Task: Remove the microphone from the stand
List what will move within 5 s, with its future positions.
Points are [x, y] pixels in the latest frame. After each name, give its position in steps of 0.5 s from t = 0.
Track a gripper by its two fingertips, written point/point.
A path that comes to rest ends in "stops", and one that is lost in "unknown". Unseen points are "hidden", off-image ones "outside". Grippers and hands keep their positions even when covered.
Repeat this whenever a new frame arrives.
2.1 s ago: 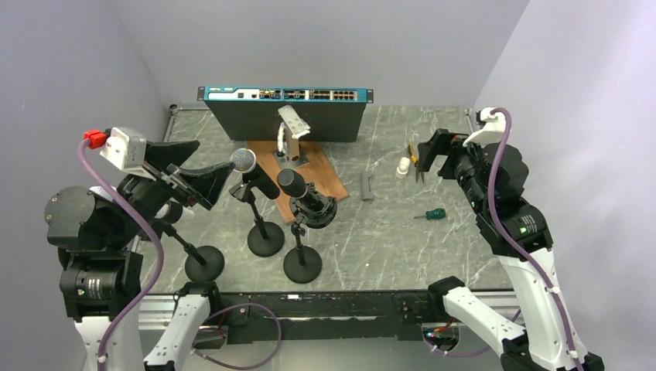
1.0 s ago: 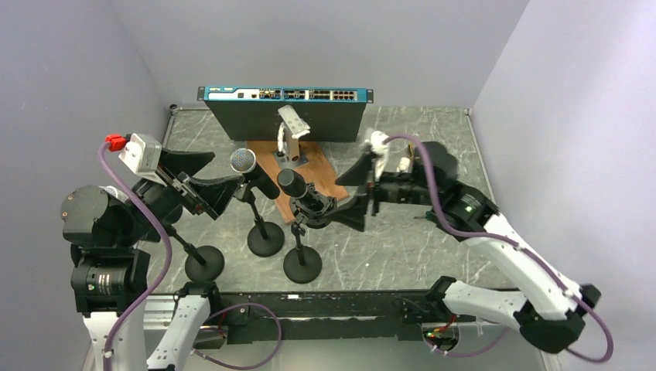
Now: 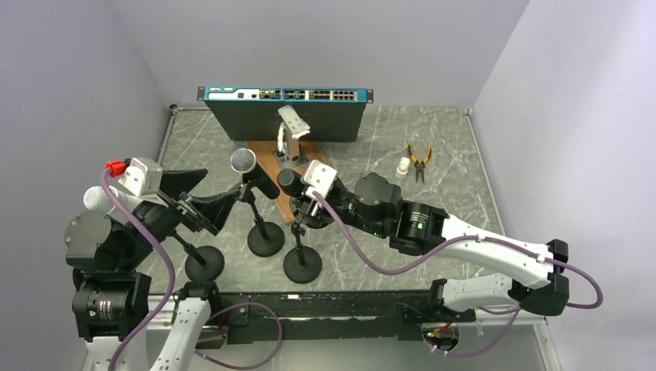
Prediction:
black microphone: [299, 191] [295, 179] [365, 128] [404, 162] [397, 208] [398, 234] stops
robot's left gripper: [206, 170]/[237, 189] [206, 170]/[237, 189] [206, 169]/[237, 186] [223, 149]/[248, 164] [279, 137]/[298, 158] [257, 132]/[282, 161] [246, 140]/[271, 171] [254, 140]/[277, 173] [258, 177]/[271, 204] [287, 205]/[297, 224] [290, 229]/[305, 239]
robot's right gripper: [293, 200]/[302, 181] [289, 187]/[296, 172] [337, 116]/[353, 107] [416, 147]/[429, 147] [387, 200]/[397, 202] [397, 230]/[407, 232] [395, 230]/[409, 233] [383, 217]/[407, 221] [358, 200]/[378, 202] [335, 209]/[350, 202] [334, 200]/[354, 196]

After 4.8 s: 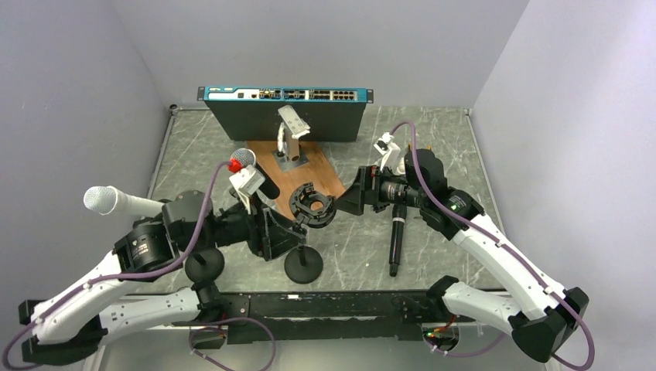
black stand with ring shock mount: [306, 234] [306, 234] [306, 234] [307, 234] [306, 240] [305, 242] [305, 242] [305, 242] [305, 242] [315, 236] [378, 184]
robot's left gripper: [293, 223]/[305, 238] [283, 224]/[302, 225] [283, 224]/[298, 217] [291, 228]/[303, 222] [297, 244]/[306, 240] [292, 248]/[317, 248] [290, 235]/[312, 245] [285, 217]/[305, 238] [278, 213]/[298, 236] [255, 182]/[283, 206] [253, 131]/[291, 157]
robot's right gripper: [333, 204]/[352, 199] [333, 198]/[353, 195] [337, 197]/[357, 193] [337, 196]/[358, 192] [336, 197]/[357, 192] [331, 220]/[350, 218] [330, 227]/[349, 219] [302, 267]/[321, 242] [295, 251]/[308, 237] [297, 244]/[303, 239] [359, 181]/[367, 179]

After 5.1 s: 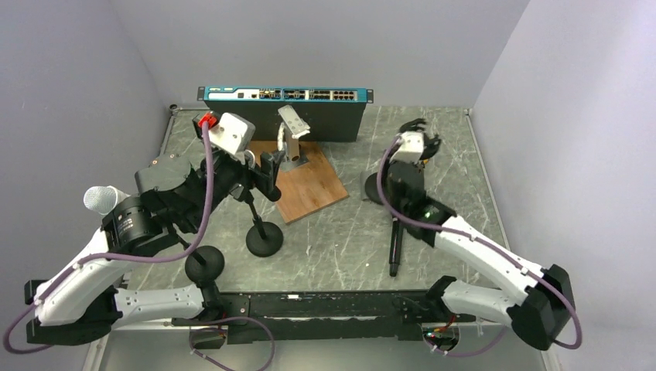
black stand with ring shock mount: [403, 164] [455, 166] [472, 170] [475, 176] stops
black microphone with silver head: [255, 173] [255, 173] [255, 173] [255, 173] [255, 173] [255, 173] [255, 173] [255, 173] [256, 173] [272, 176] [284, 177]
black stand with spring clip: [259, 221] [259, 221] [259, 221] [259, 221] [259, 221] [259, 221] [259, 221] [259, 221] [259, 221] [273, 224] [282, 225]
robot's left gripper: [243, 128]/[282, 151] [214, 134]/[255, 155] [229, 138]/[268, 162] [230, 139]/[267, 164] [234, 139]/[271, 165] [257, 154]/[287, 180] [238, 205]/[252, 233] [231, 217]/[252, 239] [237, 216]/[262, 233] [248, 203]/[276, 218] [255, 187]/[281, 200]
robot's right gripper: [388, 159]/[396, 159] [456, 152]/[462, 156] [468, 160]/[474, 164] [455, 155]/[480, 170] [443, 171]/[467, 191] [378, 186]/[406, 192] [288, 197]/[308, 176] [244, 188]/[265, 159] [243, 175]/[252, 164] [260, 180]/[270, 166] [271, 179]/[280, 166]

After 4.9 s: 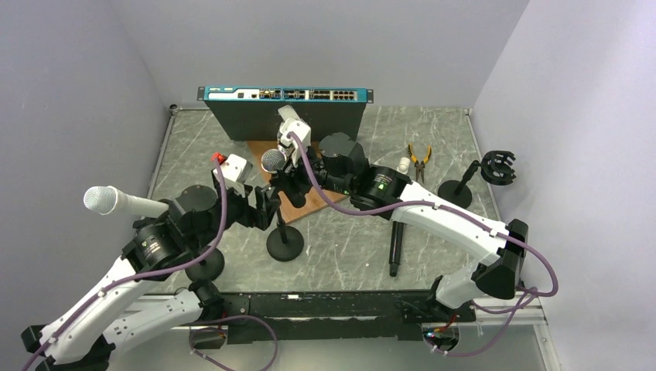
black microphone with silver head: [284, 177] [288, 172] [305, 153] [346, 145] [374, 209] [385, 240] stops
black stand with spring clip: [282, 224] [283, 226] [285, 226] [286, 226] [286, 226] [286, 226] [286, 226] [286, 226] [292, 235] stops
robot's left gripper: [253, 188]/[280, 201] [274, 190]/[281, 195] [275, 189]/[283, 195] [275, 190]/[285, 198] [268, 188]/[293, 206] [264, 173]/[290, 189] [274, 182]/[288, 191] [281, 186]/[285, 189] [296, 206]/[300, 209] [280, 195]/[305, 211] [255, 176]/[282, 196]
robot's right gripper: [271, 179]/[280, 166] [272, 180]/[280, 167] [279, 165]/[290, 154] [349, 129]/[364, 127] [385, 212]/[398, 214] [381, 225]/[393, 227] [375, 226]/[395, 231] [370, 214]/[398, 219] [363, 189]/[391, 193] [330, 219]/[356, 209] [292, 249]/[311, 227]

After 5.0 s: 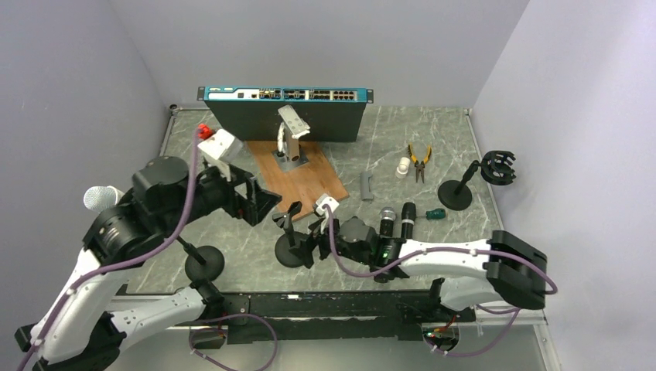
black stand with spring clip: [292, 237] [291, 232] [304, 223] [332, 215] stops
white microphone: [133, 205] [133, 205] hidden [133, 205] [133, 205] [133, 205] [133, 205] [133, 205] [133, 205] [139, 193] [179, 187]
black stand with clamp holder: [187, 245] [187, 245] [187, 245] [187, 245] [187, 245] [187, 245] [187, 245] [187, 245] [187, 245] [187, 243] [201, 237]
robot's left gripper: [253, 176]/[280, 196] [238, 186]/[265, 206] [213, 175]/[244, 195] [167, 168]/[203, 186] [174, 179]/[209, 195] [178, 189]/[209, 207] [142, 194]/[166, 223] [119, 226]/[136, 254] [121, 234]/[138, 259] [133, 237]/[155, 256] [153, 237]/[178, 250]
robot's right gripper: [290, 248]/[308, 227] [285, 230]/[291, 224] [302, 217]/[307, 212] [327, 211]/[342, 204] [328, 211]/[357, 198] [316, 206]/[343, 186] [234, 196]/[255, 166] [182, 217]/[194, 186] [174, 231]/[180, 207] [177, 225]/[179, 214] [208, 218]/[212, 207]

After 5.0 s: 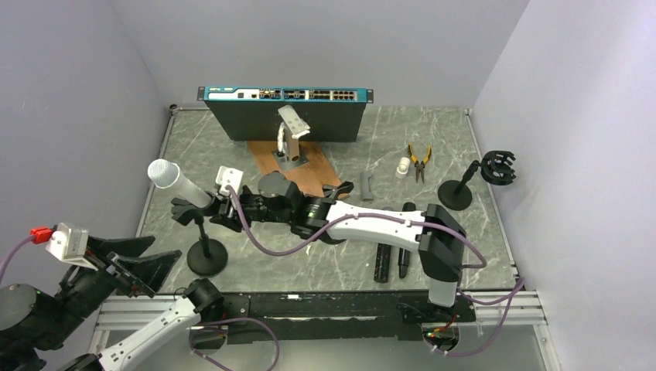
white microphone: [182, 187] [204, 186] [220, 184] [228, 180] [231, 179] [233, 182] [231, 182] [241, 175] [249, 179] stops
black stand with clamp holder: [202, 237] [234, 232] [256, 231] [258, 230] [258, 230] [258, 230] [258, 230] [264, 227] stops
robot's left gripper: [154, 237]/[179, 250] [177, 226]/[203, 237] [197, 224]/[223, 233] [202, 225]/[229, 234] [208, 228]/[234, 235] [200, 231]/[226, 234] [204, 233]/[230, 235] [217, 230]/[241, 239] [225, 210]/[252, 227] [237, 197]/[265, 215] [249, 199]/[258, 205]
robot's right gripper: [211, 218]/[214, 207] [235, 213]/[239, 202] [254, 213]/[259, 202] [258, 224]/[276, 191] [254, 199]/[279, 168] [229, 198]/[261, 173] [231, 185]/[249, 169] [236, 180]/[245, 167] [235, 190]/[240, 176] stops

